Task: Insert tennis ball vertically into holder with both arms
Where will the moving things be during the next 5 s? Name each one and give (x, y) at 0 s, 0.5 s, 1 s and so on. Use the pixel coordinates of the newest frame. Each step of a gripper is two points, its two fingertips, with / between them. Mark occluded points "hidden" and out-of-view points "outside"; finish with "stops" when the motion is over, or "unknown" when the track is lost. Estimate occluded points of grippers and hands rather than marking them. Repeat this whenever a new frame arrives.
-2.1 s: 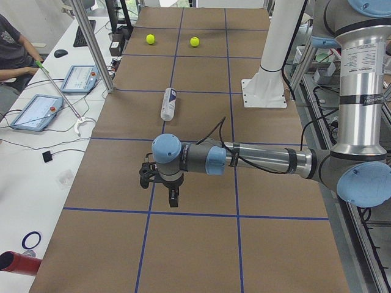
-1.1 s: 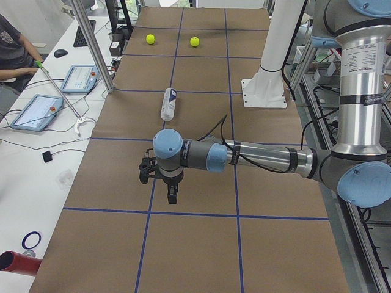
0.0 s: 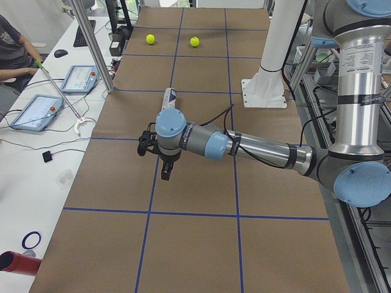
robot's left gripper: (167, 176)/(173, 156) (170, 175)/(177, 155) (169, 161)/(179, 143) (166, 136)/(179, 122) (167, 109)/(181, 99) (174, 91)/(188, 83) (174, 77)/(188, 73) (172, 76)/(186, 73) (171, 79)/(185, 79) (171, 82)/(185, 84) (169, 84)/(182, 87)

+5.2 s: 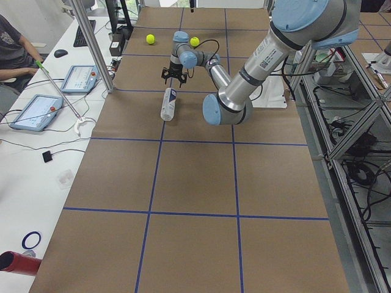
clear tennis ball can: (169, 104) (169, 104) (169, 104) (169, 104) (168, 104) (168, 104) (167, 104) (166, 93) (164, 82) (163, 71) (168, 68)
robot's left gripper: (166, 84)/(180, 87) (164, 86)/(177, 89) (164, 88)/(177, 91) (165, 90)/(178, 93) (162, 91)/(176, 94) (162, 92)/(175, 95) (163, 92)/(175, 96) (159, 85)/(170, 88) (153, 64)/(164, 67) (154, 55)/(166, 55) (159, 52)/(170, 50)

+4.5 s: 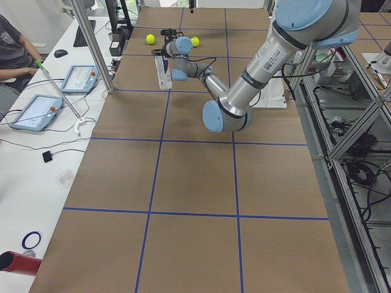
clear tennis ball can: (162, 70) (168, 68) (171, 68) (174, 68) (176, 71) (179, 73) stops
robot's left gripper: (154, 54)/(166, 54) (160, 52)/(171, 50) (164, 53)/(174, 50) (167, 56)/(177, 53) (171, 60)/(181, 57) (173, 62)/(183, 58) stops
robot's right gripper: (192, 13)/(191, 8) (192, 13)/(191, 8) (190, 16)/(190, 12) (188, 21)/(188, 17) (189, 22)/(189, 18) (190, 26)/(190, 21) (192, 33)/(191, 28) (195, 39)/(194, 34) (196, 42)/(195, 36) stops

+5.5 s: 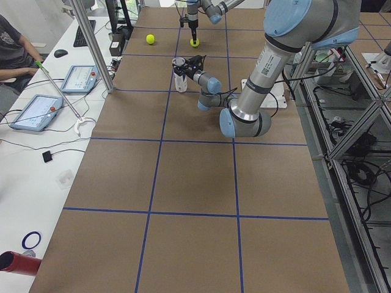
yellow tennis ball: (194, 42) (191, 42) (187, 42) (185, 43) (183, 45) (184, 48) (182, 51) (180, 53) (180, 58) (181, 71) (181, 84)
robot's right gripper: (195, 44)/(194, 39) (194, 43)/(194, 39) (186, 43)/(187, 40) (180, 44)/(183, 42) (181, 45)/(184, 44) (181, 48)/(185, 46) (179, 51)/(183, 50) (177, 54)/(181, 52) stops

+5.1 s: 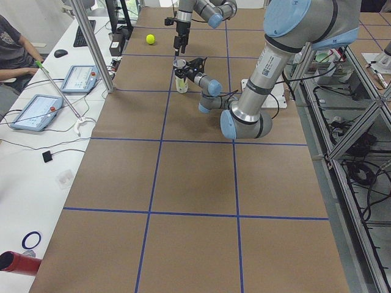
robot's right gripper: (176, 56)/(182, 53) (175, 54)/(181, 51) (166, 42)/(172, 37) (156, 34)/(160, 28) (150, 36)/(154, 29) (149, 39)/(154, 33) (150, 41)/(154, 34) (150, 41)/(154, 34) (150, 41)/(154, 34) (150, 41)/(153, 36) (147, 39)/(150, 35)

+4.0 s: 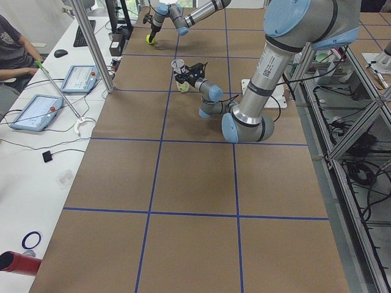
yellow tennis ball: (150, 39) (148, 37) (146, 35) (150, 34) (159, 35) (169, 35) (176, 37) (181, 41) (183, 45) (185, 47) (186, 50)
robot's right gripper: (150, 41)/(154, 34) (150, 41)/(153, 36) (147, 39)/(150, 35) (147, 36)/(150, 31) (154, 33)/(159, 30) (168, 34)/(173, 31) (176, 39)/(181, 37) (180, 43)/(185, 41) (183, 47)/(188, 45) (185, 50)/(190, 48) (185, 52)/(190, 50)

